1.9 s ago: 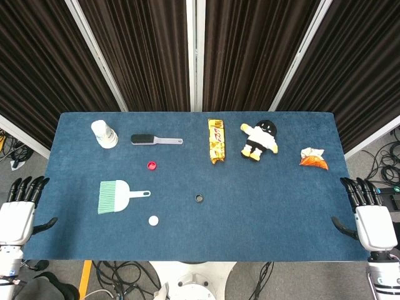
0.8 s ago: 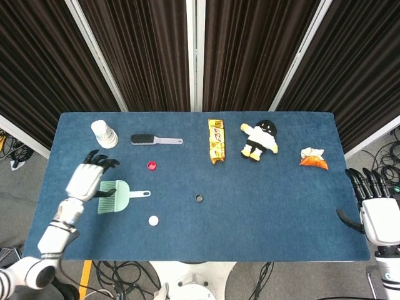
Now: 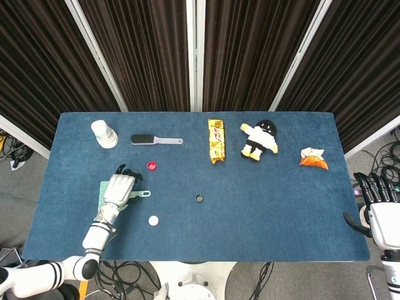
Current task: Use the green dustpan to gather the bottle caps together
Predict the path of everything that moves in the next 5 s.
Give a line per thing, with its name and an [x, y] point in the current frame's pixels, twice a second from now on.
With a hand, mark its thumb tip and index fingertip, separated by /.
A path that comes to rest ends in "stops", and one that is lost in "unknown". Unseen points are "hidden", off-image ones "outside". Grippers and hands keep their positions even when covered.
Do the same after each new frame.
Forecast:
green dustpan brush: [121, 196] [121, 196] [121, 196] [123, 197] [115, 199] [119, 209] [144, 215] [167, 211] [190, 200] [206, 189] [188, 199]
left robot hand: [138, 198]/[142, 179] [136, 196]/[141, 181] [139, 196]/[144, 183] [141, 197]/[146, 185] [127, 199]/[132, 183] [128, 211]/[132, 190] [154, 217]/[159, 197] [176, 213]/[181, 193] [199, 202]/[203, 182] [215, 190]/[219, 167] [200, 199]/[199, 178]
right robot hand: [344, 214]/[354, 174] [346, 214]/[357, 174] [347, 214]/[358, 175] [349, 215]/[360, 175] [347, 212]/[358, 172] [349, 205]/[359, 165] [350, 203]/[360, 163] [351, 204]/[361, 164] [355, 204]/[366, 164] [359, 206]/[374, 166] [348, 204]/[358, 164]

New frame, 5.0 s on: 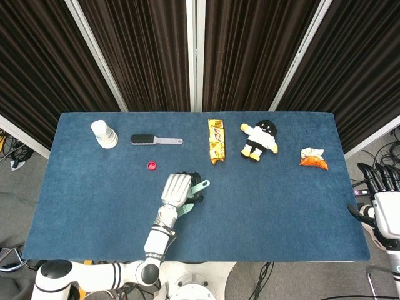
green dustpan brush: [188, 199] [207, 195] [186, 177] [166, 164] [150, 162] [161, 166] [186, 181] [184, 164] [199, 172] [192, 171] [201, 191]
red bottle cap: [152, 166] [152, 166] hidden hidden [152, 166] hidden hidden [188, 172] [187, 172] hidden hidden
left robot hand: [200, 199]/[199, 178] [216, 195]/[219, 174] [195, 178]/[198, 158] [173, 164]/[176, 145] [158, 160]/[161, 142] [171, 162]/[173, 146] [195, 181]/[201, 166] [193, 160]/[194, 144] [209, 168]/[213, 153] [201, 168]/[204, 153] [211, 187]/[215, 171]
right robot hand: [348, 204]/[358, 164] [355, 208]/[367, 167] [353, 208]/[365, 167] [352, 209]/[364, 167] [350, 211]/[362, 170] [349, 213]/[361, 172] [352, 214]/[365, 173] [351, 213]/[364, 172] [354, 214]/[368, 173] [353, 216]/[366, 174] [356, 216]/[370, 176]

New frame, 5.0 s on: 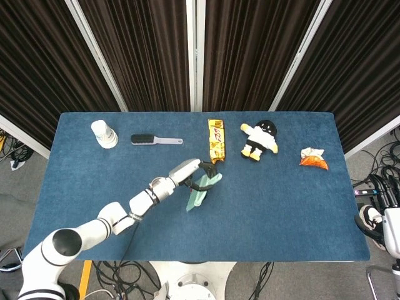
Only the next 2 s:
green dustpan brush: [201, 191] [189, 183] [144, 167] [147, 183] [147, 183]
left robot hand: [211, 187]/[215, 171] [197, 180]/[201, 162] [154, 166]/[158, 149] [154, 186]/[162, 152] [68, 186]/[56, 149]
right robot hand: [356, 216]/[370, 176] [353, 216]/[366, 175] [341, 214]/[350, 174] [346, 216]/[357, 175] [339, 218]/[348, 178]

